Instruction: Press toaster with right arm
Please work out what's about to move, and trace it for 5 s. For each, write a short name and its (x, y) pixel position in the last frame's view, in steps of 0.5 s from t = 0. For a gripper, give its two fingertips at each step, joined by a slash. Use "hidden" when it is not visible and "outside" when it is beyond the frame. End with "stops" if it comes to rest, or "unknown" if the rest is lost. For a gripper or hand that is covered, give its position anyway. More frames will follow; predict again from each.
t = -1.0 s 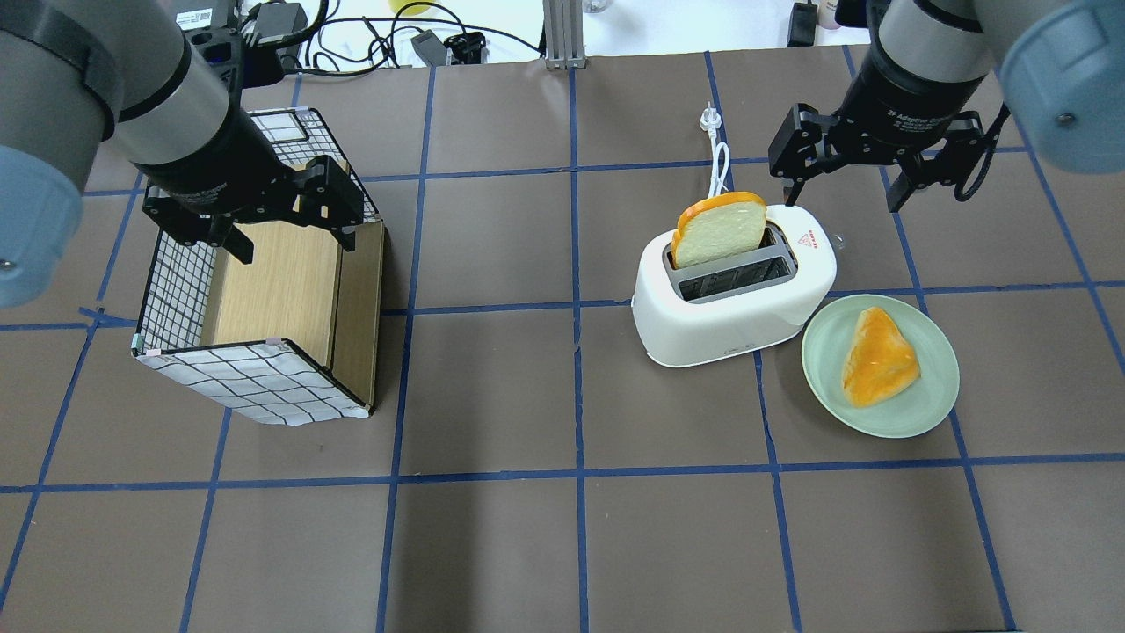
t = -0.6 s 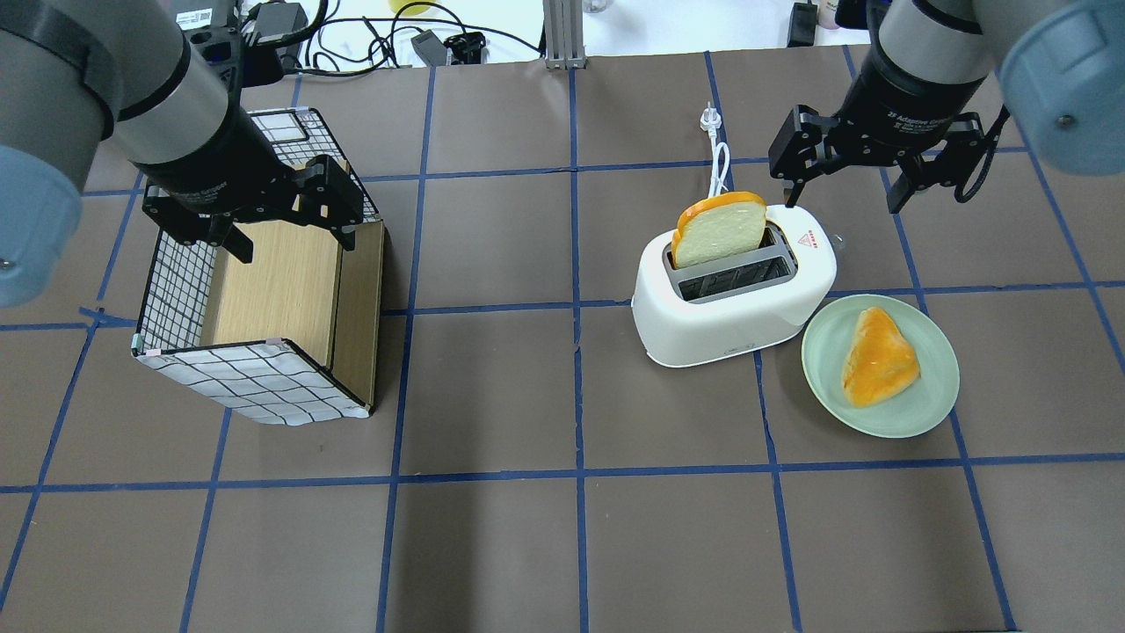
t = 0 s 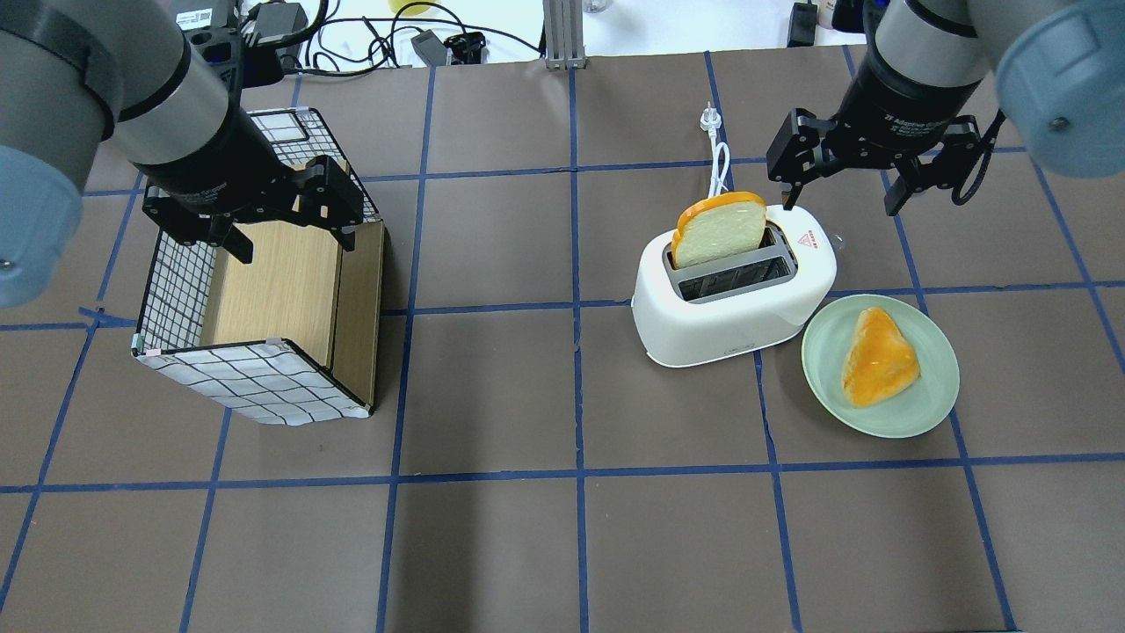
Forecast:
robot's right gripper: (791, 202)/(885, 208) (792, 200)/(887, 206) (791, 198)/(884, 205) (795, 195)/(888, 201) (809, 189)/(888, 195) (895, 191)/(901, 192) (887, 204)/(887, 204) (861, 225)/(861, 225) (853, 244)/(853, 244) (847, 248)/(847, 248) (842, 253)/(842, 253)

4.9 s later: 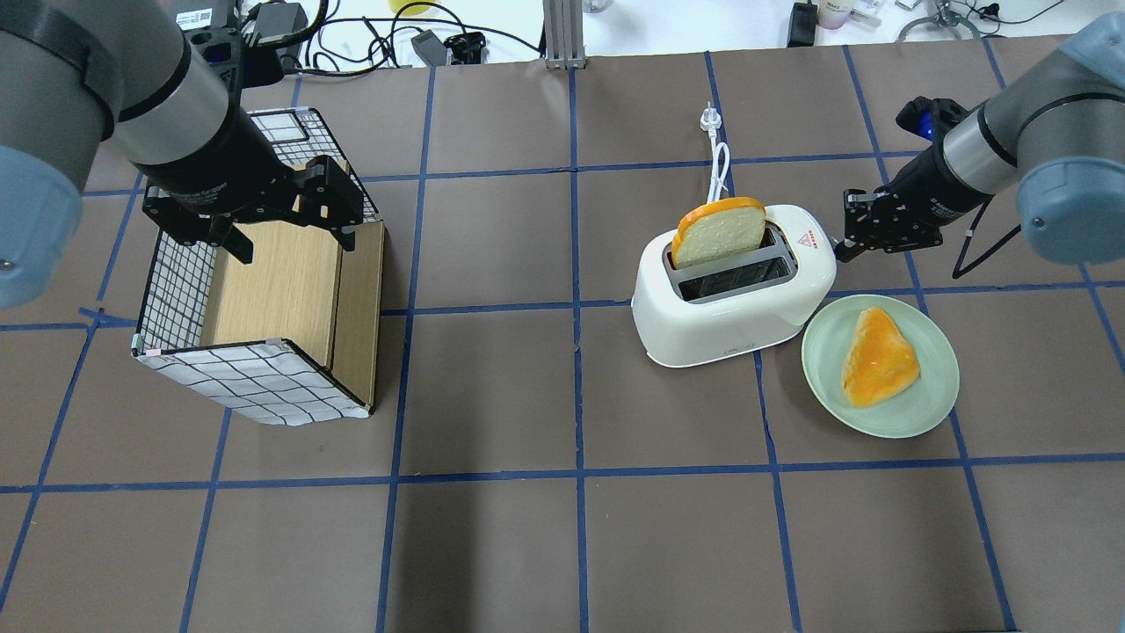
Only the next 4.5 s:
robot's right gripper: (842, 253)/(842, 253) (839, 256)/(839, 256) (835, 260)/(835, 261) (834, 263)/(834, 263) (845, 246)/(848, 248) (857, 224)/(912, 239) (893, 191)/(976, 205) (804, 189)/(892, 201) (762, 204)/(854, 214) (764, 205)/(857, 214)

